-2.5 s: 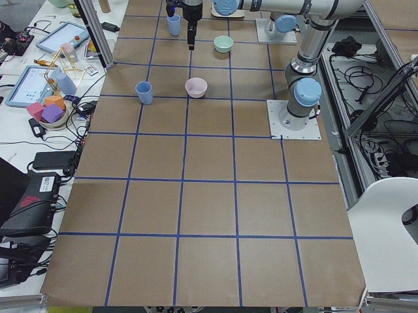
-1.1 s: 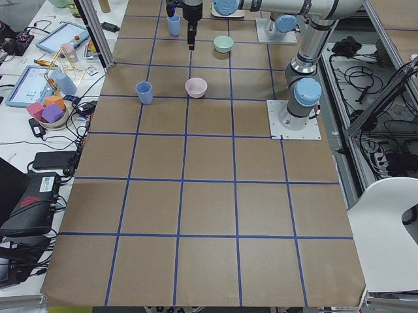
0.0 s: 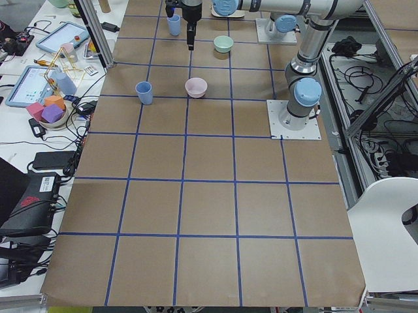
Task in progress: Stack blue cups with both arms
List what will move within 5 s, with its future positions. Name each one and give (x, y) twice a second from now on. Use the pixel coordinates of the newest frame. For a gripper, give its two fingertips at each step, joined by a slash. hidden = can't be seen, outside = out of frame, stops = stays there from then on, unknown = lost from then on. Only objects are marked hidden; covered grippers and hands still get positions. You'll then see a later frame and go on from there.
blue cup: (144, 93) (144, 93) (144, 93) (144, 93) (144, 93) (144, 93) (145, 93) (153, 80) (161, 67) (173, 58) (187, 54)
robot's left gripper: (191, 51)/(193, 37) (190, 52)/(191, 38) (175, 58)/(177, 45) (147, 71)/(151, 58) (142, 81)/(145, 69) (146, 86)/(149, 75) (147, 87)/(150, 81) (149, 84)/(149, 84) (157, 64)/(157, 63) (176, 45)/(176, 45) (187, 46)/(187, 46)
robot's right gripper: outside outside outside outside (179, 4)/outside (171, 9)/(171, 1) (172, 14)/(172, 6) (172, 17)/(172, 10) (172, 20)/(172, 14) (172, 22)/(173, 17) (174, 20)/(174, 20)

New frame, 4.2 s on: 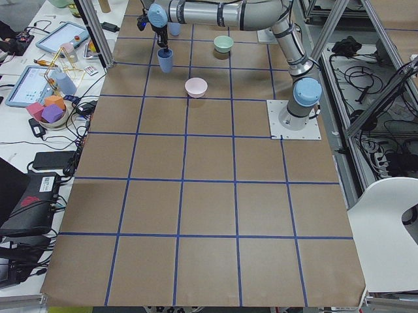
blue cup: (165, 61) (180, 56) (190, 55) (195, 57) (198, 58) stops
blue cup: (174, 25) (174, 25) hidden hidden hidden hidden (191, 22) (197, 34) (198, 38) (198, 41) (198, 43)
robot's left gripper: (167, 52)/(167, 52) (182, 45)/(182, 44) (191, 48)/(191, 48) (195, 51)/(195, 50) (194, 51)/(192, 45) (181, 37)/(178, 25) (187, 31)/(186, 18) (199, 40)/(198, 26) (192, 46)/(193, 33) (190, 49)/(191, 37) (189, 49)/(190, 36)
robot's right gripper: (172, 21)/(172, 15) (174, 21)/(174, 19) (174, 17)/(174, 17) (173, 12)/(173, 12) (173, 11)/(174, 11) (179, 10)/(179, 10) (190, 17)/(190, 16) (198, 29)/(197, 29) (198, 35)/(198, 35) stops

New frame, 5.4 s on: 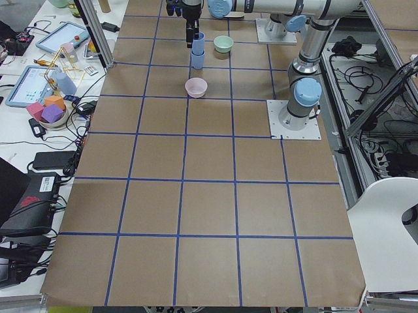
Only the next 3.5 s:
robot's right gripper: (198, 39)/(198, 39) (197, 40)/(196, 33) (192, 19)/(193, 11) outside outside outside stops

